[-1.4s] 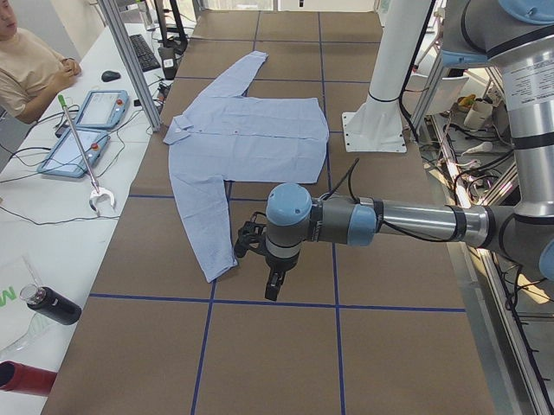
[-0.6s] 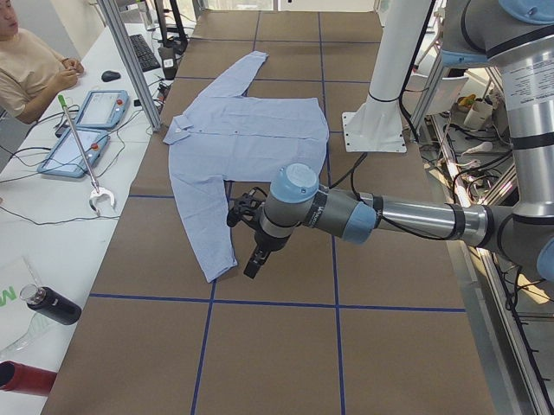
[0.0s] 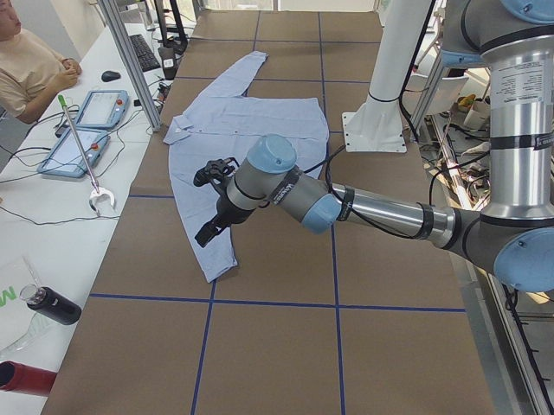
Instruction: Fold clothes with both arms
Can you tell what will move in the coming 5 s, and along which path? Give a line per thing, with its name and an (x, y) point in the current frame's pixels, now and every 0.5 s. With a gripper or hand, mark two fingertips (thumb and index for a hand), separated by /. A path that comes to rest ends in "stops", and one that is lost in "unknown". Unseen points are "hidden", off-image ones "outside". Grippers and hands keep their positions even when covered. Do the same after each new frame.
robot's right gripper: outside (268, 15)/(267, 9) (264, 42)/(265, 36) (265, 53)/(267, 48) (264, 57)/(265, 52) (262, 59)/(263, 55) (262, 57)/(262, 57) (249, 59)/(249, 59) (230, 81)/(230, 80) (220, 107)/(220, 106) (220, 125)/(222, 123)

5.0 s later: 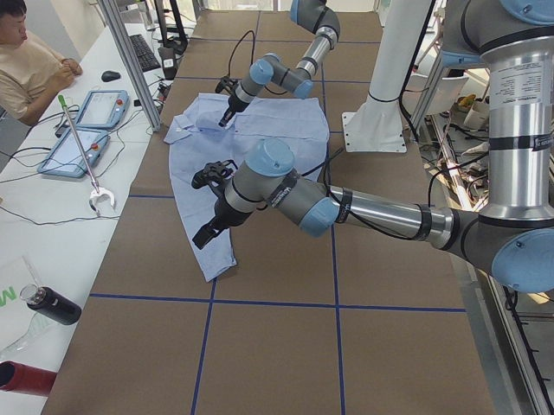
human hand on the left: (67, 67)/(74, 73) (67, 67)/(74, 72) (68, 67)/(75, 72) (68, 67)/(75, 71) (65, 63)/(72, 68) (62, 59)/(69, 65) stops
human hand on the right: (68, 65)/(74, 72) (68, 65)/(74, 71) (68, 65)/(74, 71) (67, 64)/(73, 70) (60, 59)/(66, 65) (53, 54)/(59, 60) stops
robot's left gripper: (199, 245)/(223, 227) (199, 246)/(223, 227) (199, 246)/(223, 228) (198, 246)/(219, 224) (205, 273)/(221, 248) (221, 278)/(231, 252) (230, 270)/(234, 247) (225, 266)/(227, 251) (226, 268)/(228, 254) (227, 268)/(229, 255) (229, 252)/(229, 252)
robot's right gripper: (220, 125)/(221, 123) (219, 133)/(226, 122) (213, 128)/(222, 117) (205, 100)/(212, 90) (229, 58)/(230, 49) (253, 21)/(250, 14) (262, 6)/outside stops

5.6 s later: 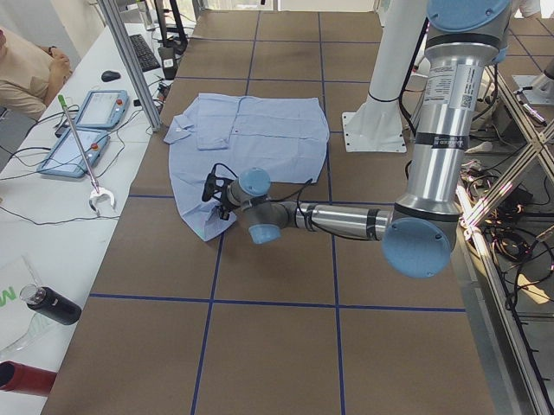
light blue shirt: (239, 150) (242, 145) (245, 141) stops
robot's left gripper: (220, 207)/(220, 206) (211, 153)/(211, 152) (225, 103)/(225, 103) (223, 88)/(223, 87) (226, 93)/(226, 91) (234, 98)/(237, 85) (239, 109)/(245, 94) (256, 126)/(264, 110) (274, 151)/(280, 133) (299, 172)/(301, 153) (306, 179)/(307, 163)
robot's right gripper: (262, 6)/outside (262, 6)/outside (262, 6)/outside (262, 6)/outside (262, 6)/outside (262, 6)/outside (260, 11)/(259, 5) (269, 30)/(270, 25) (289, 53)/(291, 47) (302, 67)/(304, 60) (303, 68)/(305, 61)

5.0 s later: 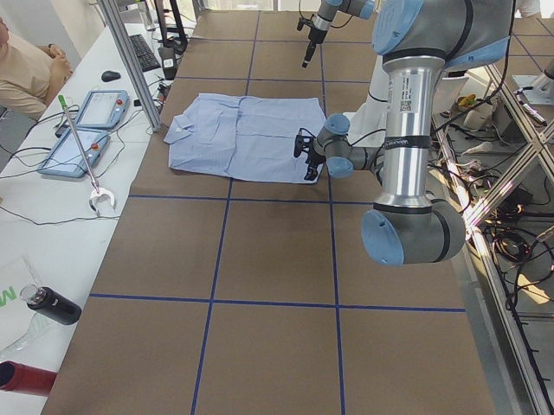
robot's left gripper: (306, 179)/(307, 163) (305, 183)/(306, 170) (307, 183)/(308, 172) (309, 183)/(310, 172) (310, 182)/(310, 176) (310, 180)/(310, 179) (310, 175)/(310, 175) (310, 170)/(310, 170) (310, 167)/(310, 167) stops
robot's right gripper: (303, 68)/(305, 61) (303, 68)/(305, 61) (303, 68)/(305, 61) (304, 68)/(305, 61) (304, 68)/(305, 61) (304, 68)/(306, 61) (308, 73)/(311, 66) (315, 83)/(317, 77) (315, 91)/(318, 88) (316, 97)/(318, 94) (317, 99)/(319, 95)

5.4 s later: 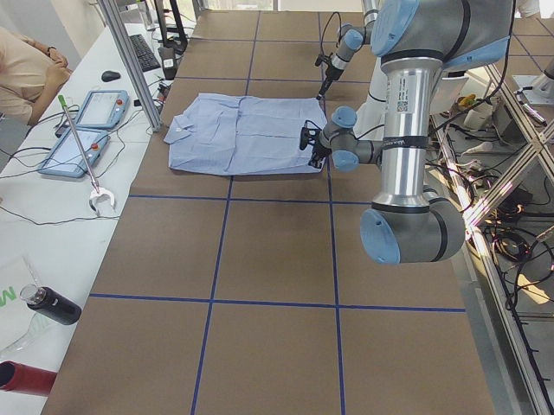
light blue shirt: (248, 135) (248, 135) (248, 135) (257, 132) (271, 129) (275, 129) (268, 134) (262, 136) (258, 136) stops
human hand on the left: (61, 65)/(68, 70) (49, 82)/(57, 83) (38, 98)/(46, 97) (34, 107)/(42, 104) (33, 112)/(40, 110) (34, 108)/(43, 107) (40, 93)/(49, 92) (48, 80)/(57, 80) (57, 68)/(65, 70) stops
robot's left gripper: (310, 165)/(310, 164) (310, 165)/(310, 164) (310, 165)/(310, 164) (313, 155)/(313, 155) (339, 113)/(339, 113) (336, 114)/(337, 114) (283, 132)/(283, 132) (248, 135)/(248, 135) (229, 157)/(229, 157) (222, 174)/(222, 174) (220, 170)/(224, 162)
robot's right gripper: (317, 100)/(319, 96) (317, 102)/(318, 99) (316, 100)/(316, 100) (314, 91)/(314, 91) (329, 57)/(329, 57) (321, 45)/(321, 45) (285, 61)/(285, 61) (256, 65)/(256, 64) (240, 83)/(240, 83) (236, 91)/(236, 91) (233, 89)/(236, 85)

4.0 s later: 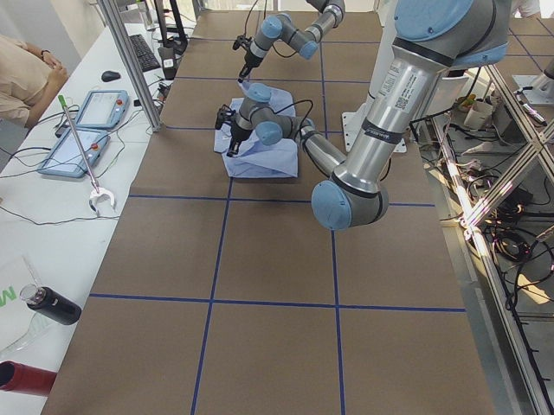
light blue shirt: (258, 136) (257, 137) (256, 138) (255, 138) (255, 138) (255, 138) (255, 138) (255, 139) (255, 139) (249, 143) (242, 148)
robot's left gripper: (229, 156)/(229, 156) (222, 174)/(222, 174) (220, 170)/(223, 162) (237, 166)/(246, 149) (264, 175)/(271, 157) (275, 182)/(281, 164) (282, 182)/(288, 165) (287, 181)/(291, 167) (288, 177)/(289, 176) (261, 190)/(261, 190) (205, 201)/(205, 201)

